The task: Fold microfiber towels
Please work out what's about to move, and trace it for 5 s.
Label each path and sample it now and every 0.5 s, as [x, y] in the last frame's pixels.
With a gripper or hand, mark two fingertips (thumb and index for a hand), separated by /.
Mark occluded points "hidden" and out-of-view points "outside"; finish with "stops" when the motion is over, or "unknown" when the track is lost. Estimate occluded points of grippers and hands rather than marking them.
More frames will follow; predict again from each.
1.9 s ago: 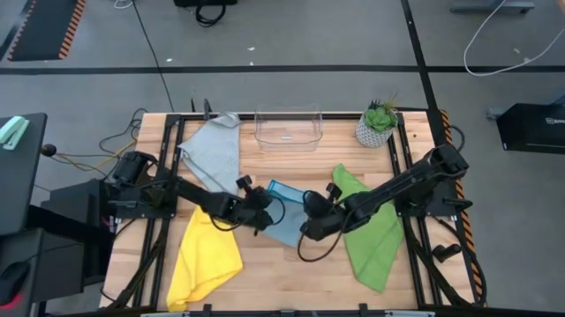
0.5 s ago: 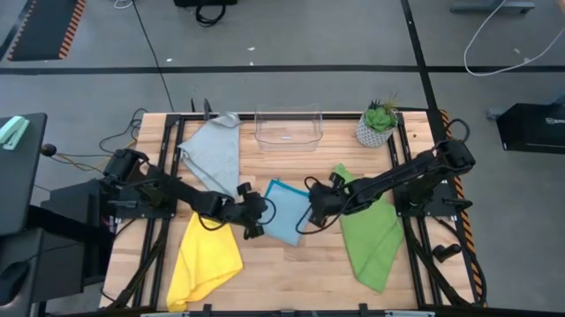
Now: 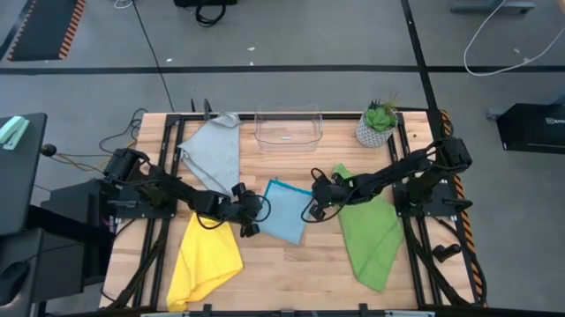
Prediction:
robot's left gripper: [261, 207]/[261, 208] [259, 217]/[259, 217] [274, 198]/[274, 198] [270, 196]/[270, 196] [263, 200]/[263, 201] [262, 228]/[260, 238] [261, 232]/[261, 234] [268, 229]/[268, 230] [268, 227]/[268, 228] [267, 228]/[267, 228] [260, 220]/[260, 220]
robot's right gripper: [314, 197]/[314, 196] [314, 190]/[315, 188] [304, 204]/[305, 203] [308, 198]/[308, 198] [310, 190]/[310, 189] [306, 231]/[306, 220] [304, 237]/[303, 224] [307, 240]/[306, 224] [307, 232]/[306, 221] [308, 226]/[307, 225] [305, 221]/[305, 220]

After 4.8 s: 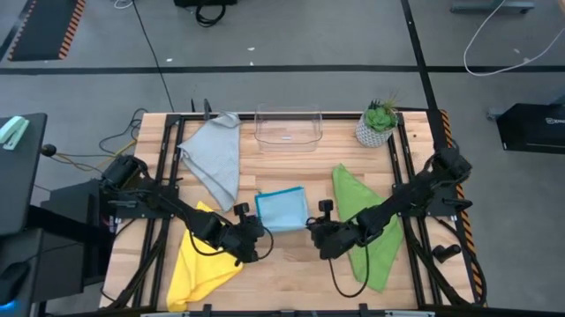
light blue microfiber towel: [282, 210] [283, 208] [284, 205] [284, 203] [283, 202] [283, 202] [285, 200] [287, 199] [288, 198] stops
robot's left gripper: [263, 229]/[263, 229] [258, 204]/[258, 204] [261, 192]/[262, 193] [256, 188]/[261, 198] [246, 188]/[248, 192] [252, 195]/[252, 196] [250, 194]/[251, 194] [252, 194]/[252, 195] [252, 194]/[252, 195] [260, 196]/[260, 196] [269, 192]/[269, 192]
robot's right gripper: [307, 226]/[307, 225] [302, 211]/[302, 209] [304, 202]/[304, 200] [303, 198]/[305, 194] [303, 197]/[306, 188] [300, 194]/[304, 185] [298, 195]/[301, 188] [301, 193]/[302, 191] [306, 187]/[307, 186] [308, 186]/[310, 183] [308, 184]/[313, 175]

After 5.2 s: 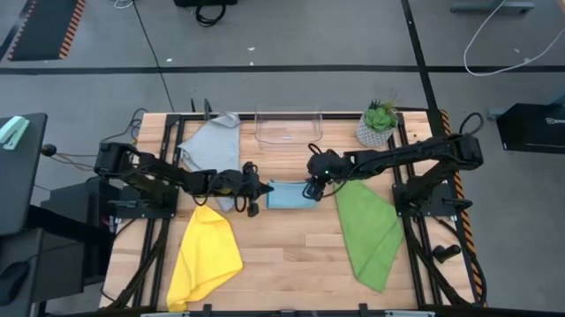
robot's left gripper: [273, 189]/[273, 189] [273, 185]/[273, 185] [272, 178]/[272, 178] [272, 197]/[272, 203] [271, 191]/[269, 204] [277, 195]/[275, 202] [275, 197]/[275, 198] [280, 195]/[280, 196] stops
robot's right gripper: [306, 181]/[310, 174] [304, 187]/[304, 187] [309, 184]/[310, 184] [310, 184]/[310, 184] [310, 186]/[310, 186] [309, 186]/[309, 186] [311, 187]/[313, 183] [297, 204]/[301, 188] [296, 201]/[297, 188] [296, 195]/[297, 187] [296, 192]/[297, 189]

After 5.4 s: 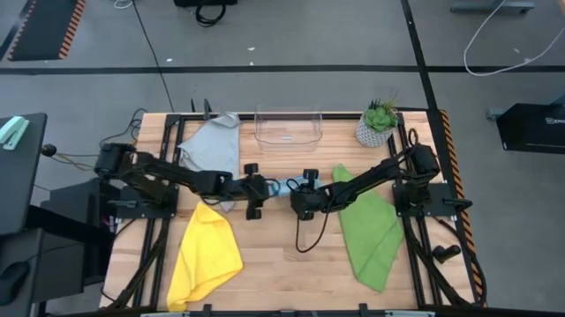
light blue microfiber towel: [296, 187] [291, 176] [285, 144] [284, 123] [286, 124] [286, 129] [286, 135] stops
hand on the right: outside outside outside [315, 312]/[320, 300] [318, 305]/[321, 293] [313, 304]/[320, 294] [309, 303]/[320, 295] [316, 305]/[325, 296] [323, 307]/[330, 298] [330, 310]/[335, 300] outside
robot's left gripper: [269, 185]/[270, 196] [250, 182]/[251, 190] [244, 184]/[246, 190] [244, 184]/[245, 189] [243, 169]/[244, 173] [242, 170]/[244, 173] [242, 170]/[243, 173] [243, 173]/[244, 175] [248, 143]/[249, 146] [263, 127]/[267, 138] [269, 125]/[273, 135]
robot's right gripper: [296, 190]/[297, 188] [294, 180]/[294, 178] [288, 138]/[288, 136] [286, 115]/[286, 113] [288, 112]/[288, 110] [288, 122]/[288, 119] [285, 127]/[286, 113] [289, 132]/[291, 124] [291, 142]/[293, 131] [296, 144]/[296, 135] [297, 137]/[297, 136]

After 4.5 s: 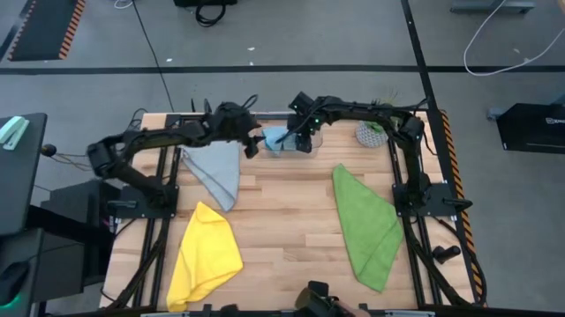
light blue microfiber towel: [282, 138] [282, 137] [283, 136] [283, 133] [284, 131] [284, 128] [285, 126] [285, 127] [284, 130] stops
hand on the right: [330, 310]/[335, 300] outside outside outside outside outside [345, 305]/[346, 294] [343, 306]/[343, 295] [340, 307]/[339, 297] stops
robot's left gripper: [263, 127]/[267, 138] [269, 125]/[273, 135] [274, 130]/[278, 143] [278, 131]/[282, 144] [278, 133]/[281, 142] [276, 135]/[276, 136] [269, 119]/[269, 119] [269, 117]/[269, 118] [269, 125]/[269, 125] [268, 126]/[268, 127] [268, 121]/[268, 122]
robot's right gripper: [296, 144]/[296, 135] [297, 137]/[297, 136] [292, 131]/[292, 130] [291, 131]/[292, 130] [291, 128]/[291, 127] [293, 125]/[294, 124] [299, 121]/[300, 120] stops

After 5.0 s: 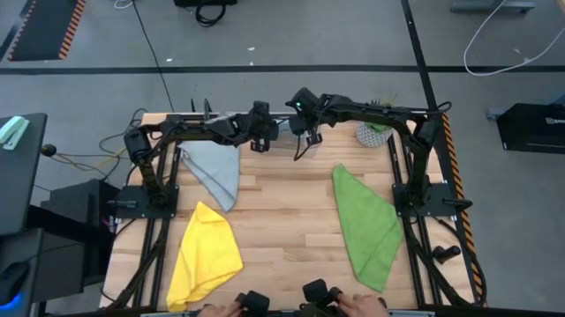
hand on the right: [339, 305]/[338, 295] [340, 310]/[340, 301] [343, 313]/[344, 305] [346, 313]/[349, 306] outside outside outside outside outside outside outside
robot's left gripper: [268, 121]/[268, 122] [267, 129]/[267, 130] [267, 127]/[267, 127] [267, 124]/[267, 125] [266, 131]/[266, 131] [265, 123]/[266, 127] [262, 113]/[265, 122] [272, 119]/[272, 120] [256, 130]/[256, 131] [258, 142]/[258, 143] [262, 153]/[262, 154]
robot's right gripper: [302, 122]/[302, 121] [306, 135]/[305, 131] [304, 132]/[304, 131] [303, 128]/[303, 127] [302, 133]/[302, 132] [305, 130]/[306, 128] [305, 120]/[310, 111] [297, 123]/[297, 122] [292, 128]/[292, 128] [308, 139]/[308, 138] [313, 147]/[313, 145]

